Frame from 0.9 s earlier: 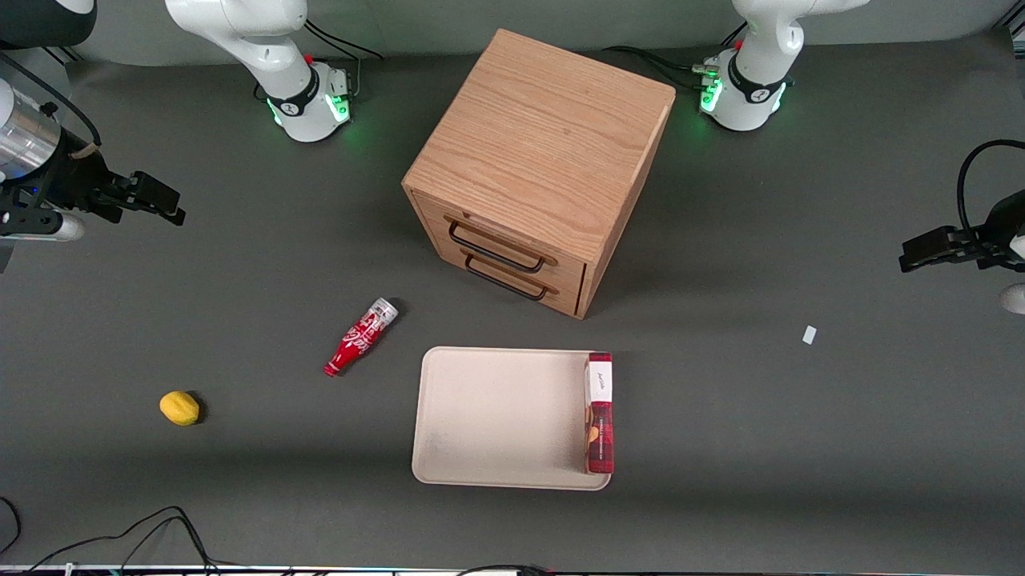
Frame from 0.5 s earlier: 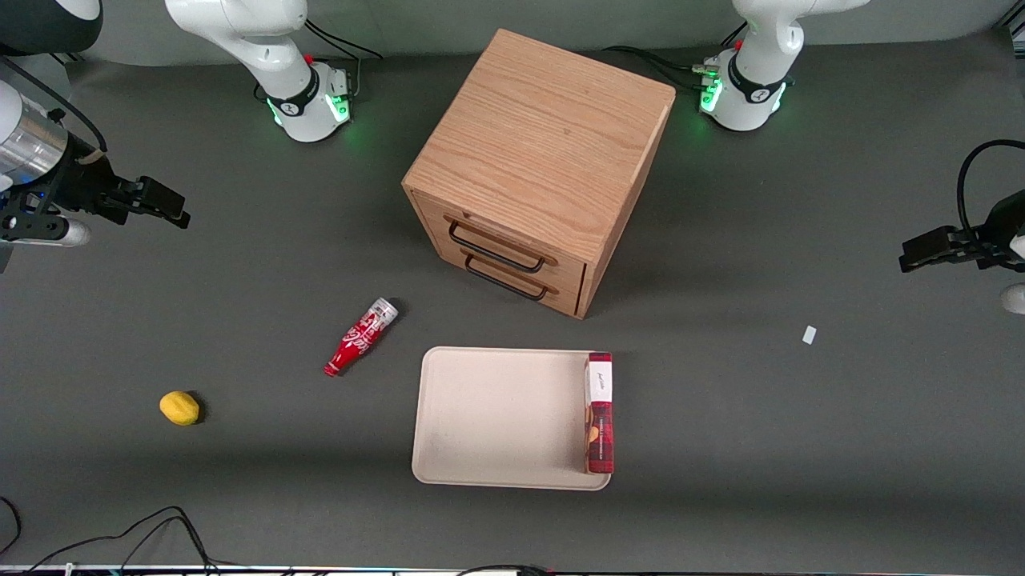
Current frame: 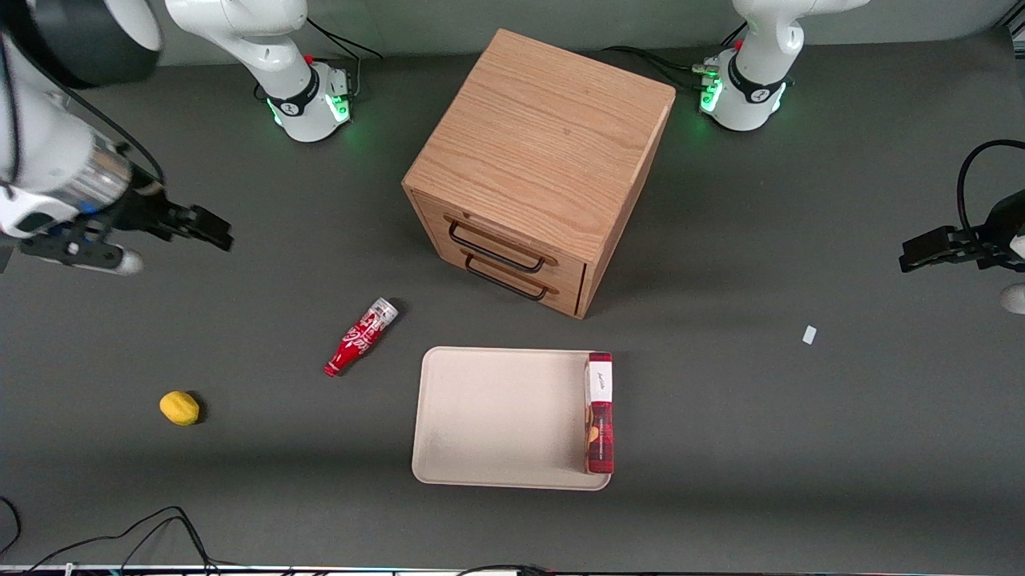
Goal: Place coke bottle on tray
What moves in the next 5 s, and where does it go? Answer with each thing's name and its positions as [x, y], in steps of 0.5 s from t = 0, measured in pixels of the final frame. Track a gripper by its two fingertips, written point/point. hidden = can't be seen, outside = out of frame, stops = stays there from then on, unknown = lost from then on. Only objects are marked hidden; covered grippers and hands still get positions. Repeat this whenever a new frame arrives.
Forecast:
red coke bottle: [362, 336] [362, 336] [362, 336] [362, 336] [364, 338] [359, 346] [349, 357] [345, 373] [389, 411] [427, 433] [438, 426]
gripper: [170, 234]/[225, 243] [287, 287]/[330, 309] [339, 316]/[372, 340] [352, 320]/[382, 344] [357, 325]/[383, 345] [361, 334]/[379, 347] [351, 343]/[371, 358] [337, 361]/[366, 367] [380, 404]/[409, 401] [425, 426]/[449, 423] [432, 420]/[455, 417]

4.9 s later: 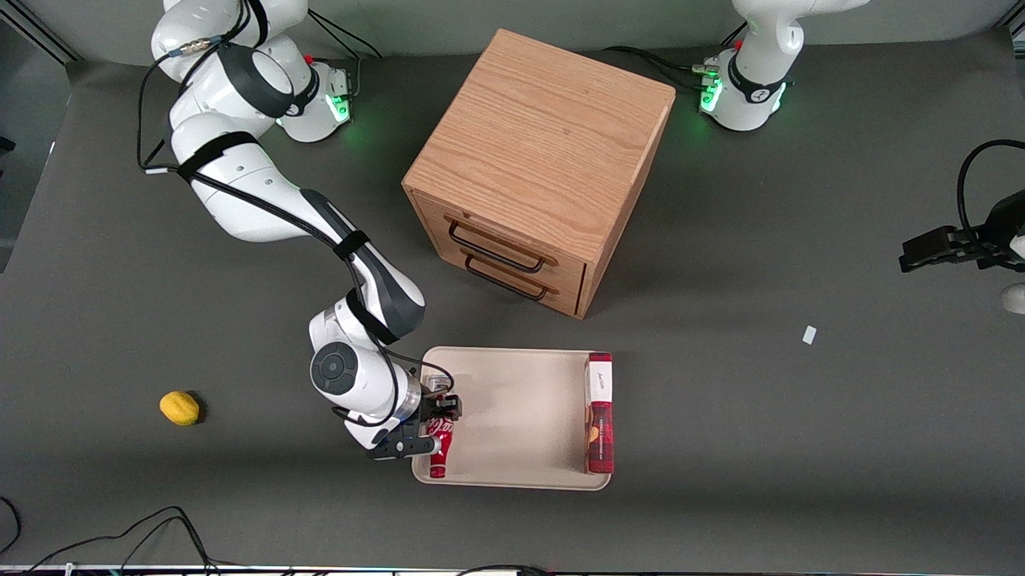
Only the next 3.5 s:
gripper: [432, 420]/[456, 417] [427, 424]/[453, 421] [421, 424]/[462, 419] [416, 431]/[458, 426] [370, 434]/[418, 429] [303, 385]/[356, 381] [202, 291]/[259, 291] [142, 223]/[199, 221]

